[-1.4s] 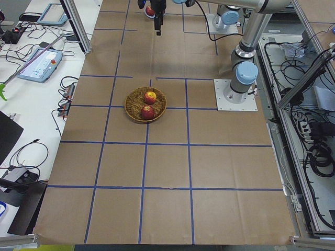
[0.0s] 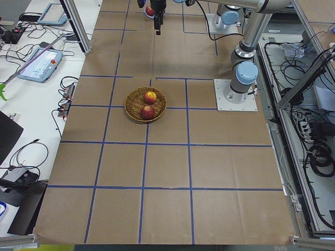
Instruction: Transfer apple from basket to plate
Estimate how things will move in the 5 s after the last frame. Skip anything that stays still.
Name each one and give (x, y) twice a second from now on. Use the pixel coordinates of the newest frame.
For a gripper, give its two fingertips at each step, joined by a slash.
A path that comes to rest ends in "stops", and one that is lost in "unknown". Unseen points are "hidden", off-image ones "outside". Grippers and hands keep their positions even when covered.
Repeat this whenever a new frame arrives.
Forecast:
red-yellow apple: (150, 98) (150, 98) (150, 98) (150, 98) (150, 98) (150, 98) (150, 98) (150, 97) (147, 87) (145, 77) (147, 57)
right gripper: (158, 35)/(158, 30) (153, 48)/(152, 43) (148, 61)/(145, 57) (143, 74)/(140, 71) (137, 94)/(138, 87) (140, 97)/(142, 91) (143, 99)/(146, 94) (145, 101)/(149, 95) (144, 92)/(147, 85) (143, 81)/(145, 75) (145, 61)/(147, 55)

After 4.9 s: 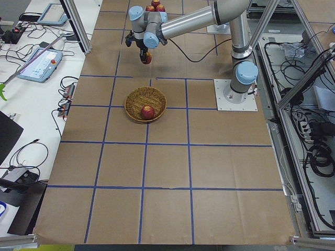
red-yellow apple: (147, 58) (149, 55) (151, 52) (153, 49) stops
right gripper: (144, 62)/(147, 56) (147, 58)/(149, 53) (150, 55)/(151, 49) (152, 52)/(153, 46) (151, 52)/(152, 46) (151, 49)/(151, 43) (150, 44)/(150, 38) (160, 40)/(159, 35) (164, 41)/(163, 37) (165, 43)/(165, 39) (165, 44)/(165, 39)
left gripper: outside outside outside outside outside outside outside outside outside (151, 30)/(152, 26) (151, 41)/(152, 36)

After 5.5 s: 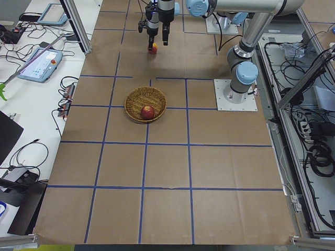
red-yellow apple: (152, 49) (152, 47) (150, 35) (148, 25) hidden hidden hidden hidden hidden hidden hidden
left gripper: (150, 51)/(152, 45) (150, 50)/(152, 44) (148, 39)/(150, 33) (146, 29)/(148, 23) outside outside outside outside outside outside outside

